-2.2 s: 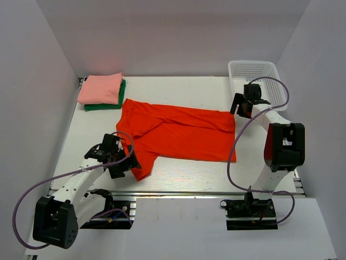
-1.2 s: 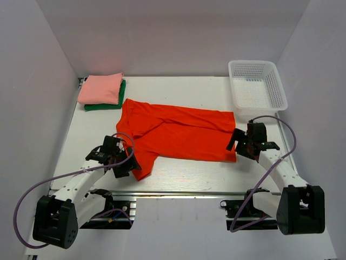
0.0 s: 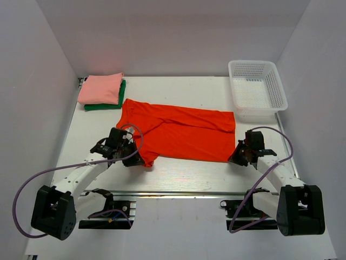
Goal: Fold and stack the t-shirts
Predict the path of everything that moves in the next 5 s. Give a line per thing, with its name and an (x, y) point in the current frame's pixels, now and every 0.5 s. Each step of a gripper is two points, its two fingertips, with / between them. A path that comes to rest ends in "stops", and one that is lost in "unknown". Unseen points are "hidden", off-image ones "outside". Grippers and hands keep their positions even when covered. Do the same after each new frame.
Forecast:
red t-shirt: (174, 132) (173, 129) (173, 125) (173, 123) stops
robot's left gripper: (144, 163)/(144, 163) (145, 140)/(145, 140) (138, 117)/(138, 117) (137, 111)/(137, 111) (133, 102)/(146, 102) (126, 106)/(143, 105) (126, 125)/(138, 125) (129, 122)/(129, 122) (121, 124)/(124, 124) (109, 126)/(126, 123) (115, 112)/(132, 108)
robot's right gripper: (230, 159)/(230, 159) (230, 147)/(230, 147) (232, 133)/(232, 133) (233, 123)/(233, 123) (229, 117)/(231, 118) (219, 115)/(234, 119) (211, 125)/(226, 128) (212, 130)/(227, 133) (215, 127)/(230, 131) (213, 131)/(228, 133) (211, 124)/(226, 125)

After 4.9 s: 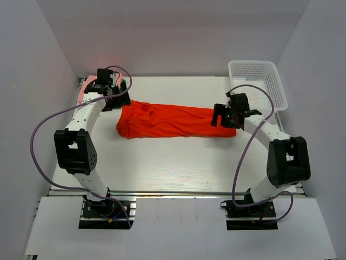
red t-shirt: (172, 120) (172, 120) (184, 124) (183, 136) (178, 136) stops
robot's left gripper: (112, 110)/(129, 105) (137, 129)/(152, 126) (152, 105)/(164, 102) (165, 101)/(176, 102) (164, 93)/(176, 94) (139, 82)/(155, 82) (134, 146)/(150, 144) (135, 145)/(150, 143) stops
robot's right gripper: (212, 123)/(227, 125) (209, 127)/(224, 130) (192, 158)/(205, 158) (159, 195)/(166, 186) (153, 163)/(163, 152) (179, 108)/(195, 101) (176, 97)/(186, 91) (182, 97)/(190, 92) (184, 99)/(190, 96) (189, 98)/(189, 98) (193, 90)/(193, 90)

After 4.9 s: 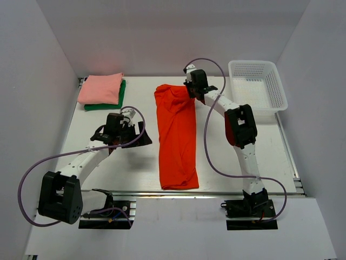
red t-shirt: (178, 136) (179, 134) (179, 134) (179, 134) (179, 134) (178, 136) (179, 139) (179, 139) (179, 130) (179, 123) (179, 122)
robot's left gripper: (137, 144)/(151, 142) (137, 145)/(152, 143) (145, 148)/(159, 147) (155, 178)/(168, 181) (160, 182)/(166, 183) (162, 184)/(162, 184) (161, 185)/(161, 185) (164, 180)/(164, 180) (165, 143)/(165, 143) (161, 124)/(161, 124) (164, 117)/(164, 117)
robot's right gripper: (191, 91)/(191, 91) (190, 92)/(199, 88) (193, 98)/(208, 96) (197, 165)/(211, 165) (190, 180)/(201, 179) (196, 185)/(196, 185) (197, 188)/(197, 188) (198, 186)/(198, 186) (196, 145)/(196, 145) (197, 124)/(197, 124) (198, 119)/(198, 119)

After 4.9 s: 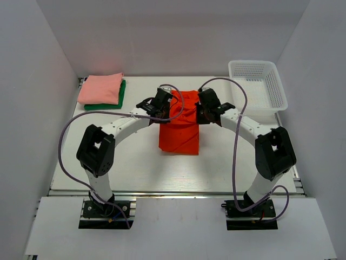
red t-shirt: (179, 122) (179, 121) (178, 120) (178, 120) (178, 120) (178, 120) (178, 120) (179, 121) (183, 127) (189, 137) (191, 141)
robot's left gripper: (164, 119)/(164, 119) (162, 117)/(163, 117) (152, 112)/(168, 113) (140, 142)/(157, 142) (136, 150)/(153, 149) (140, 150)/(157, 150) (157, 142)/(162, 143) (163, 146)/(163, 146) (165, 153)/(165, 153) (159, 169)/(170, 171) (170, 173)/(173, 174)
robot's right gripper: (198, 121)/(198, 121) (196, 118)/(196, 118) (187, 116)/(201, 116) (170, 131)/(181, 128) (165, 115)/(177, 112) (171, 112)/(184, 109) (190, 140)/(203, 140) (195, 149)/(196, 149) (198, 152)/(198, 152) (205, 168)/(205, 168) (205, 172)/(205, 172)

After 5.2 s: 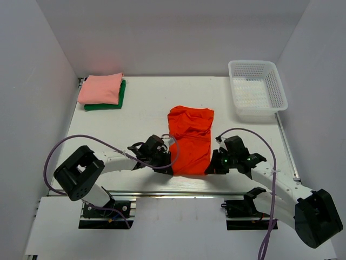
red t-shirt: (191, 141) (192, 140) (192, 133) (192, 126) (191, 121) (194, 112) (196, 107) (191, 121) (184, 142) (183, 140) (184, 138)
robot's left gripper: (171, 173)/(173, 174) (173, 172)/(173, 172) (181, 148)/(181, 148) (175, 119)/(175, 119) (174, 106)/(174, 106) (180, 94)/(180, 94) (184, 95)/(184, 95) (183, 100)/(183, 100) (169, 134)/(169, 134) (170, 121)/(170, 121) (164, 117)/(179, 117)
robot's right gripper: (206, 172)/(206, 172) (207, 172)/(207, 172) (208, 151)/(208, 151) (217, 122)/(217, 122) (213, 109)/(213, 109) (216, 101)/(216, 101) (216, 97)/(216, 97) (212, 103)/(212, 103) (202, 136)/(202, 136) (204, 130)/(204, 130) (201, 127)/(215, 129)

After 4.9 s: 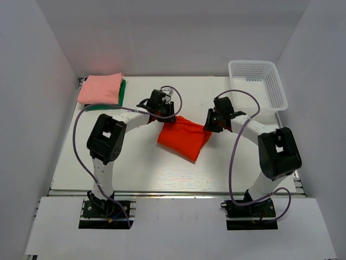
robot's left gripper: (169, 119)/(176, 120) (159, 106)/(175, 106) (172, 139)/(182, 145) (172, 141)/(181, 149) (174, 133)/(183, 139) (180, 116)/(190, 119) (177, 119)/(188, 121) (169, 107)/(183, 109) (158, 112)/(172, 116) (160, 130)/(173, 135) (176, 131)/(176, 132)
robot's right gripper: (204, 128)/(209, 129) (195, 117)/(209, 118) (181, 124)/(192, 127) (189, 122)/(198, 128) (194, 110)/(205, 112) (186, 136)/(194, 137) (183, 151)/(190, 154) (186, 145)/(194, 146) (194, 141)/(205, 140) (198, 145)/(210, 144) (200, 146)/(213, 144)

